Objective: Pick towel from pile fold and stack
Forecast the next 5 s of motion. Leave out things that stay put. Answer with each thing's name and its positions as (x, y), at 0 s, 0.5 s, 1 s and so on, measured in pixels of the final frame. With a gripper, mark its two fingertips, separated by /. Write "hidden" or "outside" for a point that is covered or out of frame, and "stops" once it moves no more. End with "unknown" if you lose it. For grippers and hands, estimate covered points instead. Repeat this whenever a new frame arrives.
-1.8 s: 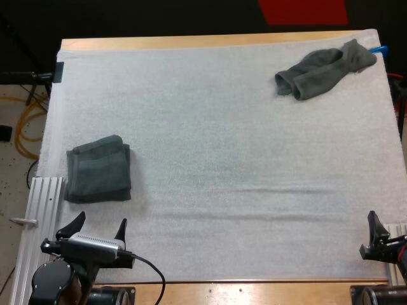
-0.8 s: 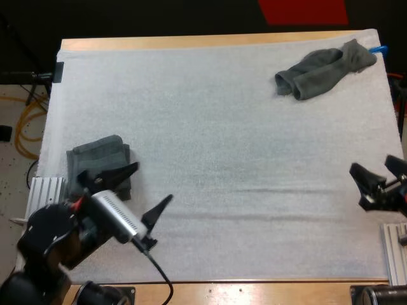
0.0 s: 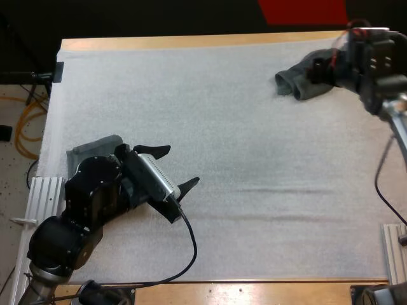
dark grey towel: (324, 70) (324, 70) (324, 70) (309, 93) (294, 116) (279, 139) (205, 179) (230, 168) (246, 154) stops
robot's left gripper: (170, 152)/(197, 178) (170, 153)/(197, 177) (170, 153)/(197, 176) (170, 154)/(197, 176) (157, 164)/(184, 189) (154, 170)/(182, 195) (152, 169)/(180, 192) (152, 169)/(180, 192) (155, 167)/(183, 190) (155, 167)/(183, 190) (154, 173)/(182, 195)
robot's right gripper: (313, 67)/(343, 56) (298, 85)/(323, 77) (317, 87)/(319, 86) (345, 20)/(345, 20) (370, 43)/(370, 43) (268, 101)/(268, 101) (236, 110)/(237, 110) (281, 101)/(281, 101) (284, 72)/(300, 67) (299, 78)/(324, 69) (318, 133)/(343, 125)

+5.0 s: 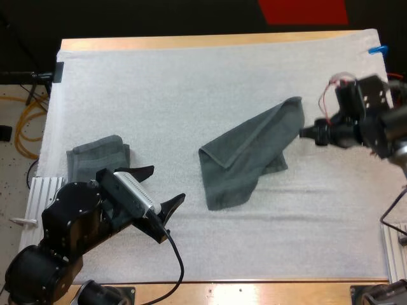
dark grey towel: (249, 153) (249, 153) (249, 153) (250, 154) (257, 159) (263, 165) (269, 170) (273, 173) (275, 170) (282, 177) (291, 200)
robot's left gripper: (154, 173)/(182, 195) (154, 176)/(182, 197) (154, 176)/(182, 197) (154, 176)/(182, 197) (154, 176)/(182, 197) (183, 177)/(207, 194) (211, 201)/(236, 210) (220, 203)/(244, 207) (239, 202)/(240, 202) (237, 170)/(238, 170) (247, 204)/(248, 205)
robot's right gripper: (318, 133)/(343, 125) (307, 168)/(327, 168) (284, 164)/(299, 171) (280, 159)/(291, 166) (293, 167)/(293, 168) (324, 189)/(324, 189) (326, 209)/(327, 209) (326, 211)/(327, 211) (326, 190)/(326, 190) (351, 145)/(351, 145) (348, 181)/(348, 181)

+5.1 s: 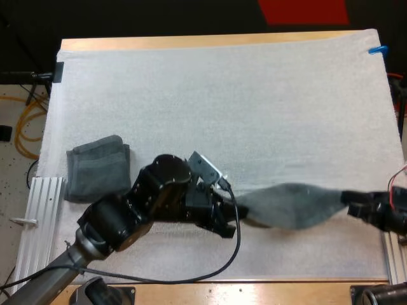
dark grey towel: (293, 206) (277, 192) (261, 178) (251, 168) (250, 168) (249, 163) stops
robot's left gripper: (246, 211)/(247, 212) (226, 190)/(227, 190) (221, 136)/(221, 136) (208, 124)/(209, 124) (210, 101)/(221, 100) (188, 90)/(202, 96) (170, 149)/(185, 154) (161, 226)/(181, 227) (168, 212)/(187, 212) (178, 203)/(195, 204) (191, 194)/(213, 198)
robot's right gripper: (345, 192)/(346, 191) (342, 180)/(343, 180) (316, 128)/(317, 128) (307, 126)/(309, 127) (291, 88)/(313, 90) (306, 93)/(329, 88) (319, 149)/(348, 142) (321, 194)/(349, 189) (300, 204)/(323, 205) (305, 203)/(308, 203) (306, 203)/(306, 203)

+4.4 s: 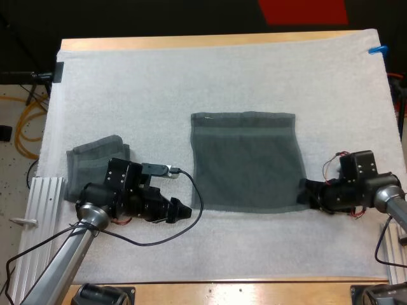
robot's left gripper: (176, 207)/(193, 207) (188, 192)/(209, 196) (199, 203)/(220, 202) (212, 205)/(214, 205) (206, 220)/(207, 220) (210, 170)/(210, 170) (213, 146)/(213, 146) (208, 149)/(216, 145) (210, 120)/(220, 119) (186, 136)/(205, 137) (177, 143)/(198, 143)
robot's right gripper: (300, 201)/(312, 203) (306, 203)/(306, 203) (305, 204)/(306, 204) (306, 204)/(306, 204) (316, 206)/(317, 206) (306, 173)/(306, 174) (302, 149)/(302, 149) (292, 136)/(305, 141) (304, 99)/(323, 100) (322, 129)/(348, 126) (312, 141)/(336, 140)

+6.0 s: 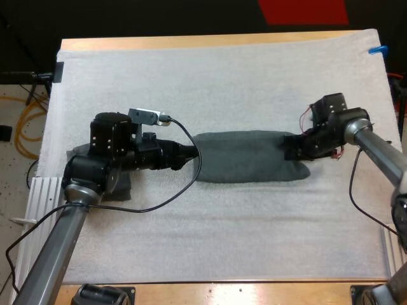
dark grey towel: (250, 156) (262, 154) (274, 152) (284, 151) stops
robot's left gripper: (179, 144)/(200, 145) (179, 146)/(199, 147) (180, 147)/(200, 148) (180, 147)/(200, 148) (180, 147)/(200, 148) (180, 148)/(200, 148) (197, 155)/(216, 161) (237, 145)/(258, 146) (252, 150)/(273, 144) (258, 161)/(280, 151) (272, 162)/(290, 154)
robot's right gripper: (293, 155)/(295, 155) (350, 134)/(352, 133) (311, 142)/(313, 141) (289, 142)/(291, 142) (266, 141)/(286, 138) (269, 126)/(292, 119) (280, 131)/(304, 122) (322, 162)/(353, 151) (343, 192)/(376, 180) stops

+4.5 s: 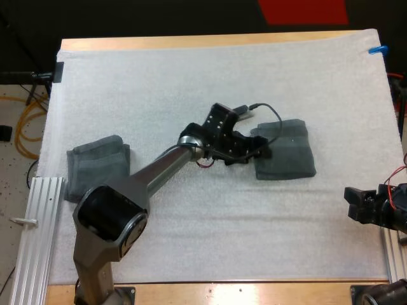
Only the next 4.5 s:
robot's left gripper: (258, 161)/(280, 151) (272, 162)/(290, 154) (281, 157)/(282, 157) (275, 160)/(276, 160) (270, 159)/(293, 157) (234, 133)/(263, 142) (249, 140)/(277, 142) (258, 158)/(284, 155) (267, 159)/(292, 150) (279, 158)/(296, 151)

